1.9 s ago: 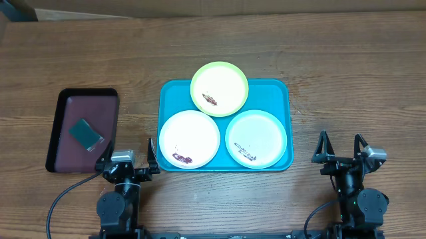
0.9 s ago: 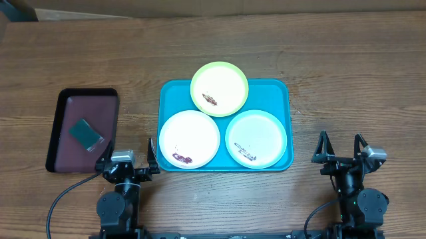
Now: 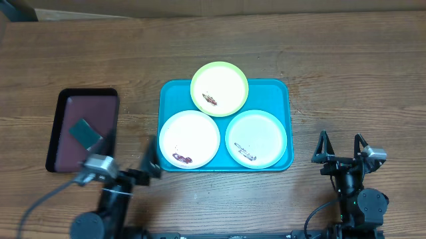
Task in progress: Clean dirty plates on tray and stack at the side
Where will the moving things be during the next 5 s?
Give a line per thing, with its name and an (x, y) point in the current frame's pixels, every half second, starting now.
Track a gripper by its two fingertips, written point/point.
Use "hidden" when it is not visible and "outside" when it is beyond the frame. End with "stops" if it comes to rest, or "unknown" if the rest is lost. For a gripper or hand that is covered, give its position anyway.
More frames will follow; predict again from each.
robot's left gripper: (113, 128)/(151, 133) (53, 108)/(93, 90) (37, 129)/(65, 104) (67, 145)/(89, 121) (79, 152)/(97, 131) (84, 138)/(84, 137) (80, 150)/(94, 134) (81, 150)/(95, 135) (78, 132)/(81, 130) (76, 154)/(97, 132) (90, 152)/(95, 147)

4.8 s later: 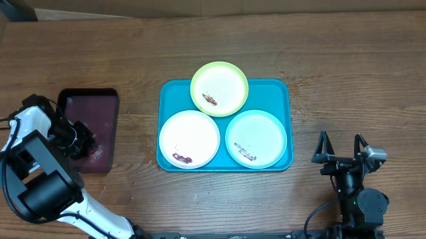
robot's left gripper: (91, 153)/(96, 148) (74, 150)/(95, 128) (77, 139)/(86, 130) (89, 148)/(90, 147) (70, 147)/(91, 125) (73, 140)/(85, 127) (88, 150)/(91, 147) (71, 149)/(93, 128) (73, 143)/(87, 130) (87, 151)/(90, 148) (72, 152)/(94, 130)

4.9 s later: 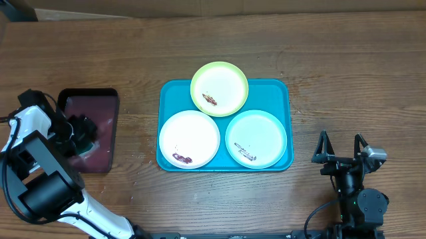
green sponge: (82, 143) (79, 142) (72, 132) (76, 117) (83, 122) (90, 127) (64, 94) (83, 124) (60, 91) (58, 109) hidden
robot's left gripper: (74, 154)/(95, 132) (83, 142)/(83, 142) (58, 119)/(58, 119) (83, 119)/(83, 119) (59, 95)/(59, 95) (87, 122)/(87, 122) (60, 86)/(61, 86) (80, 119)/(80, 119) (57, 84)/(57, 84) (51, 102)/(51, 101) (24, 84)/(24, 84)

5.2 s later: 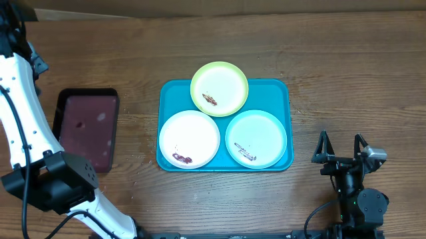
robot's left gripper: (19, 81)/(19, 80) (27, 69)/(27, 69) (24, 70)/(24, 70) (24, 70)/(24, 70) (24, 70)/(24, 70) (24, 70)/(25, 70) (25, 70)/(26, 69) (46, 78)/(46, 78) (26, 76)/(26, 76) (56, 96)/(56, 96) (9, 43)/(9, 42)

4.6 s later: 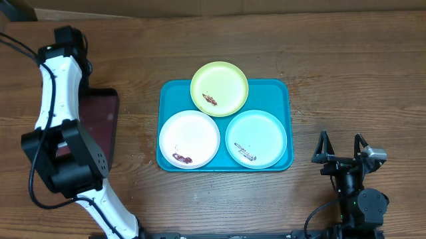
green sponge: hidden hidden hidden (115, 92) (159, 118) (188, 138) (186, 139) (185, 138) stops
robot's left gripper: (57, 103)/(57, 103) (11, 45)/(11, 45) (59, 97)/(59, 97) (67, 66)/(68, 65) (163, 115)/(163, 115) (188, 133)/(189, 132) (178, 134)/(201, 123) (131, 110)/(159, 90) (122, 116)/(152, 96) stops
robot's right gripper: (323, 131)/(356, 135) (323, 131)/(356, 135) (323, 131)/(356, 135) (323, 131)/(356, 135) (323, 131)/(356, 135) (323, 131)/(356, 135) (323, 131)/(356, 135) (310, 142)/(336, 125) (292, 134)/(319, 113) (228, 121)/(247, 95) (202, 116)/(214, 103)

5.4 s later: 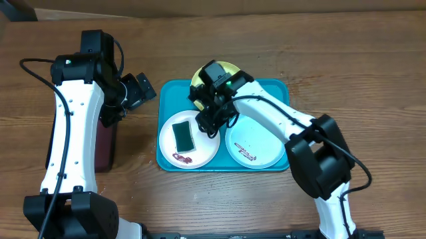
green sponge: (183, 136) (183, 136) (183, 136) (182, 137) (181, 137) (180, 134) (181, 131) (181, 131) (181, 134) (178, 130) (175, 124)
white plate: (190, 139) (190, 139) (189, 139) (188, 140) (187, 140) (186, 138) (186, 135) (186, 135) (186, 138) (182, 135) (178, 131)
robot's left gripper: (122, 118)/(151, 97) (122, 118)/(151, 98) (122, 118)/(151, 98) (122, 120)/(151, 100) (122, 120)/(151, 100) (122, 120)/(151, 100) (122, 120)/(151, 100) (122, 121)/(151, 100) (122, 121)/(151, 101) (130, 124)/(158, 106) (143, 122)/(172, 109)
robot's right gripper: (202, 131)/(213, 120) (202, 130)/(213, 120) (204, 130)/(214, 121) (207, 129)/(212, 125) (212, 131)/(212, 131) (210, 141)/(220, 141) (208, 132)/(219, 126) (206, 128)/(216, 120) (208, 126)/(212, 123) (211, 130)/(211, 130) (207, 132)/(211, 133)

